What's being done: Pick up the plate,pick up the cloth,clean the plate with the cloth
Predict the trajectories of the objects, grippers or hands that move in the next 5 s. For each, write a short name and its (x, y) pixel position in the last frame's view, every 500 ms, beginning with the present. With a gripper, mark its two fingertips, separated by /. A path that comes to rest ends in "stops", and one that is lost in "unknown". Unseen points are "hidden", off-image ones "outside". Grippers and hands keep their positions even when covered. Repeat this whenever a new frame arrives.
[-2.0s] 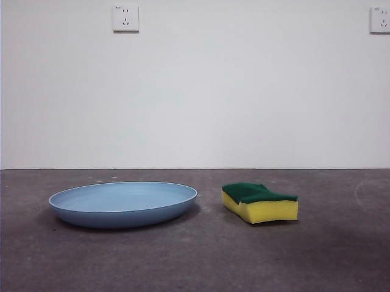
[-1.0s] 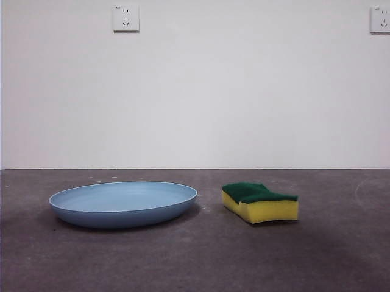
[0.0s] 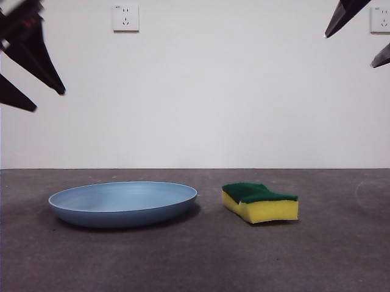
blue plate: (123, 204) (123, 204) (123, 204) (126, 190) (108, 107) (104, 102) (104, 102) (104, 104) (105, 115) (148, 106) (186, 96)
green and yellow sponge: (260, 203) (260, 203) (260, 203) (260, 203) (260, 203) (260, 203) (260, 204) (256, 206) (247, 153) (223, 69) (213, 81)
left gripper: (63, 93)/(35, 109) (79, 162)/(41, 173) (94, 198)/(53, 203) (80, 174)/(72, 175) (60, 91)/(53, 90) (57, 87)/(49, 86) (57, 87)/(49, 86) (56, 88)/(49, 87) (59, 98)/(52, 97) (97, 90)/(90, 89) (129, 81)/(121, 80)
right gripper: (326, 36)/(372, 66) (326, 36)/(372, 66) (327, 37)/(371, 66) (303, 35)/(345, 64) (245, 157)/(285, 160) (237, 194)/(276, 191) (246, 202)/(270, 196) (252, 203)/(261, 199) (247, 149)/(256, 146) (223, 64)/(231, 63) (215, 75)/(223, 75)

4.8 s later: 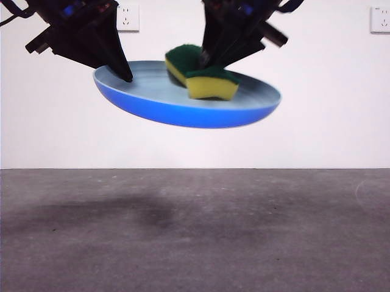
blue plate: (187, 94) (184, 99) (192, 86) (178, 94) (135, 171) (127, 197) (127, 203) stops
green and yellow sponge: (200, 73) (235, 95) (194, 92) (179, 67) (236, 27) (266, 13) (265, 89) (263, 180) (269, 198) stops
left gripper: (130, 81)/(122, 80) (127, 81)/(120, 80) (135, 70)/(128, 70) (122, 80)/(114, 79) (88, 151)/(80, 151) (100, 153)/(70, 152) (110, 74)/(65, 84) (106, 15)/(61, 33) (104, 16)/(58, 34) outside outside
right gripper: (202, 68)/(210, 68) (237, 89)/(245, 86) (200, 85)/(210, 84) (181, 63)/(190, 62) (234, 22)/(242, 20) outside (254, 152)/(263, 150) (245, 178)/(273, 173) (232, 164)/(282, 167) (233, 54)/(281, 59) outside

